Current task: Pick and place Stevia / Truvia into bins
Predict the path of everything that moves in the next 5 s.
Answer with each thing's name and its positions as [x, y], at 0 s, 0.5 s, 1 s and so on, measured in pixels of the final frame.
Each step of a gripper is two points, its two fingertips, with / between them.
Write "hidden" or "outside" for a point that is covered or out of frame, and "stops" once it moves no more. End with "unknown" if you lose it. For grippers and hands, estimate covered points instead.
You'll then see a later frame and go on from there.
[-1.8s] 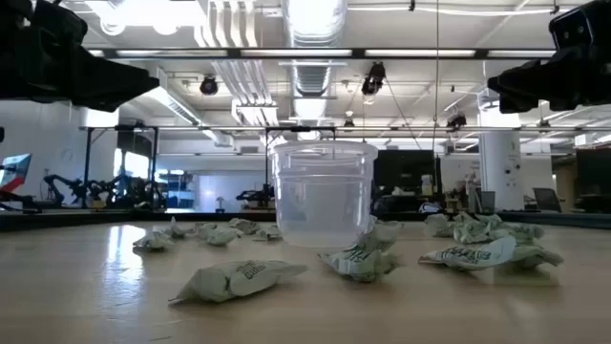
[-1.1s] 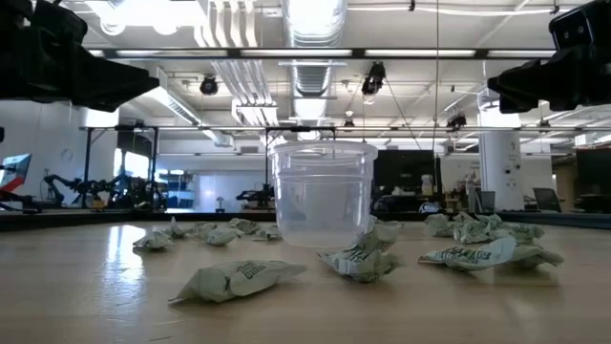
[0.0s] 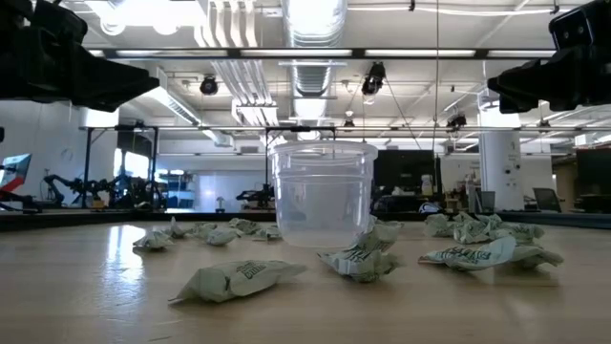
robot's left gripper: [156, 93]/[147, 88] [156, 93]/[147, 88] [156, 93]/[147, 88] [156, 93]/[147, 88] [156, 93]/[147, 88] [157, 70]/[147, 55] [160, 79]/[155, 66] [167, 104]/[165, 101] [187, 97]/[186, 98] [226, 148]/[224, 160] [241, 177]/[236, 186]
robot's right gripper: [496, 84]/[489, 86] [496, 84]/[489, 86] [496, 83]/[489, 86] [496, 83]/[489, 86] [496, 83]/[489, 86] [496, 81]/[489, 84] [495, 28]/[488, 35] [467, 52]/[463, 57] [443, 13]/[440, 17] [421, 18]/[415, 24] [431, 59]/[423, 65]

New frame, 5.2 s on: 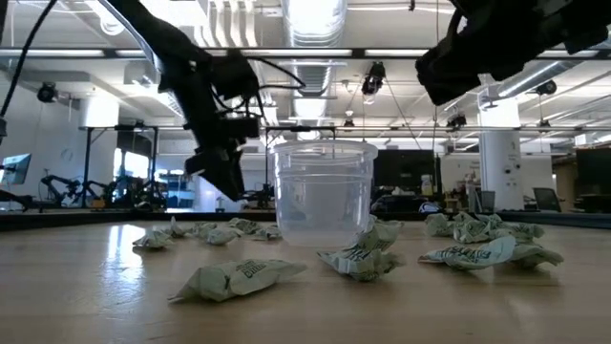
crumpled green sweetener packet: [225, 227] [225, 227] [229, 223] [238, 185] [265, 121] [282, 174] [302, 219] [325, 232] stops
crumpled green sweetener packet: [493, 224] [493, 224] [493, 224] [493, 224] [493, 224] [493, 224] [493, 224] [493, 224] [493, 224] [496, 223] [511, 223]
robot's left gripper: [240, 192]/[235, 200] [235, 219]/[230, 225] [229, 223]/[228, 225] [237, 181]/[237, 181] [274, 100]/[274, 100] [317, 126]/[317, 126] [318, 131]/[308, 134] [307, 116]/[294, 120] [304, 122]/[292, 126] stops
robot's right gripper: [428, 73]/[419, 80] [423, 103]/[408, 111] [421, 102]/[410, 110] [421, 105]/[412, 111] [415, 114]/[408, 118] [434, 150]/[428, 154] [445, 163]/[438, 167] [447, 191]/[444, 191] [448, 196]/[446, 194] [468, 209]/[466, 207] [472, 232]/[469, 229]

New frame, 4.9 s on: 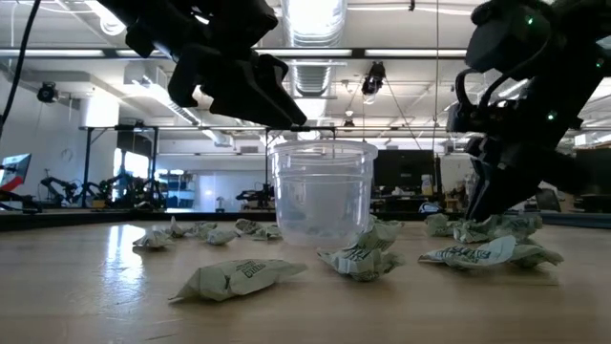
crumpled green sweetener packet: [470, 226] [468, 226] [467, 226] [467, 226] [468, 226] [443, 172] [411, 103] [364, 80] [332, 129] [308, 232] [306, 231]
robot's left gripper: [304, 122]/[291, 127] [303, 123]/[291, 127] [303, 123]/[291, 127] [303, 123]/[291, 127] [303, 123]/[291, 127] [303, 123]/[292, 127] [271, 119]/[259, 118] [232, 127]/[214, 122] [212, 138]/[191, 133] [215, 162]/[203, 169] [243, 185]/[234, 194]
robot's right gripper: [472, 225]/[470, 223] [462, 225]/[461, 223] [455, 215]/[455, 215] [455, 217]/[453, 212] [457, 229]/[456, 225] [448, 213]/[448, 213] [412, 138]/[412, 138] [349, 72]/[349, 72] [321, 127]/[321, 127] [335, 118]/[331, 120] [409, 134]/[405, 137]

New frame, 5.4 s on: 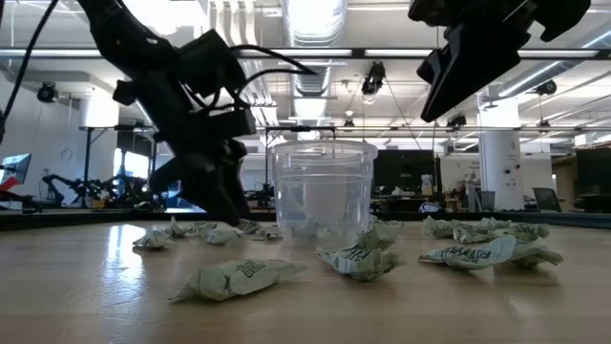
crumpled green sweetener packet: [248, 226] [251, 226] [264, 158] [274, 102] [290, 103] [318, 122] [309, 160] [300, 198] [294, 221] stops
crumpled green sweetener packet: [514, 228] [514, 228] [514, 228] [514, 228] [515, 228] [516, 225] [512, 210] [508, 195] [471, 143] [394, 61] [356, 88]
robot's left gripper: [246, 216]/[237, 226] [244, 224]/[242, 227] [254, 178]/[254, 178] [261, 112]/[261, 112] [281, 119]/[281, 119] [307, 139]/[305, 139] [311, 129]/[300, 130] [289, 114]/[279, 115] [260, 147]/[250, 151] [215, 181]/[203, 184] [198, 192]/[186, 195]
robot's right gripper: [432, 117]/[427, 119] [445, 132]/[441, 134] [508, 200]/[506, 199] [519, 216]/[517, 214] [521, 228]/[518, 225] [520, 233]/[517, 231] [519, 236]/[519, 235] [514, 219]/[514, 219] [462, 144]/[462, 144] [387, 54]/[387, 54] [336, 95]/[336, 95]

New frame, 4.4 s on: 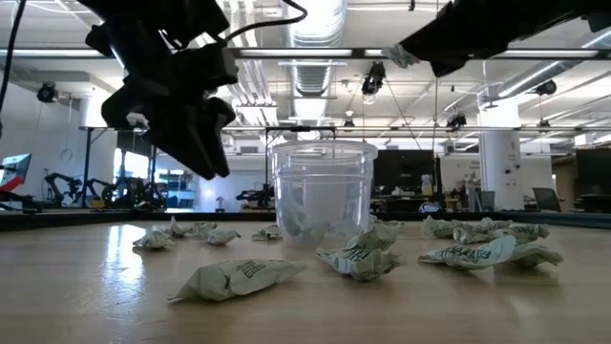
crumpled green sweetener packet: [401, 55] [364, 82] [331, 131] [318, 231] stops
crumpled green sweetener packet: [201, 229] [201, 229] [201, 229] [201, 229] [203, 229] [215, 216] [246, 162] [277, 109] [300, 118] [312, 202] [314, 222]
robot's left gripper: [224, 176]/[213, 179] [198, 190]/[186, 193] [199, 207]/[187, 213] [201, 205]/[190, 211] [202, 227]/[190, 236] [202, 226]/[201, 226] [232, 176]/[231, 176] [273, 107]/[272, 107] [299, 133]/[298, 133] [300, 129]/[292, 130] [284, 104]/[275, 104]
robot's right gripper: [396, 53]/[396, 53] [346, 92]/[346, 92] [329, 108]/[329, 108] [330, 111]/[328, 112] [347, 99]/[344, 102] [374, 95]/[371, 97] [464, 190]/[461, 190] [502, 200]/[498, 201] [509, 202]/[501, 204] [519, 208]/[510, 209] [526, 237]/[518, 235]

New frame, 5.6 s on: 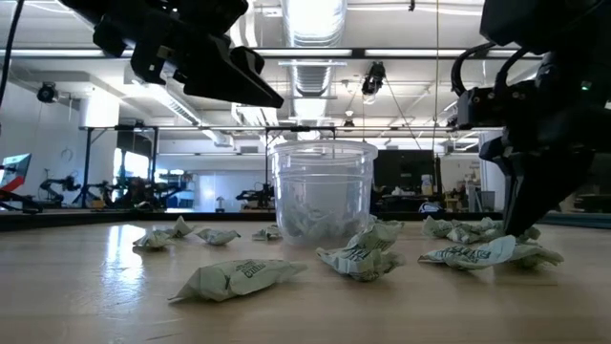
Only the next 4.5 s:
clear plastic bin: [324, 193] [324, 193] [324, 193] [324, 193] [324, 193] [324, 193] [324, 193] [324, 193] [324, 193] [339, 187]
crumpled green sweetener packet: [305, 229] [305, 229] [305, 229] [305, 229] [305, 229] [305, 229] [305, 229] [305, 229] [305, 229] [313, 219]
crumpled green sweetener packet: [294, 221] [294, 221] [294, 221] [294, 221] [294, 221] [294, 221] [294, 221] [294, 221] [294, 221] [304, 208]
crumpled green sweetener packet: [516, 234] [514, 234] [515, 234] [509, 226] [474, 180] [398, 112] [347, 102] [331, 179] [327, 222] [335, 218]
robot's left gripper: [281, 104]/[272, 104] [281, 105]/[271, 104] [278, 109]/[269, 108] [278, 109]/[269, 109] [277, 110]/[268, 110] [247, 149]/[238, 152] [204, 184]/[192, 188] [180, 216]/[165, 220] [181, 228]/[172, 232] [184, 227]/[184, 227]
robot's right gripper: [510, 233]/[510, 233] [506, 231]/[504, 230] [510, 248]/[507, 246] [503, 236]/[503, 236] [475, 183]/[475, 183] [385, 91]/[385, 91] [333, 106]/[333, 106] [332, 107]/[330, 108] [345, 123]/[342, 124] [403, 165]/[399, 165]

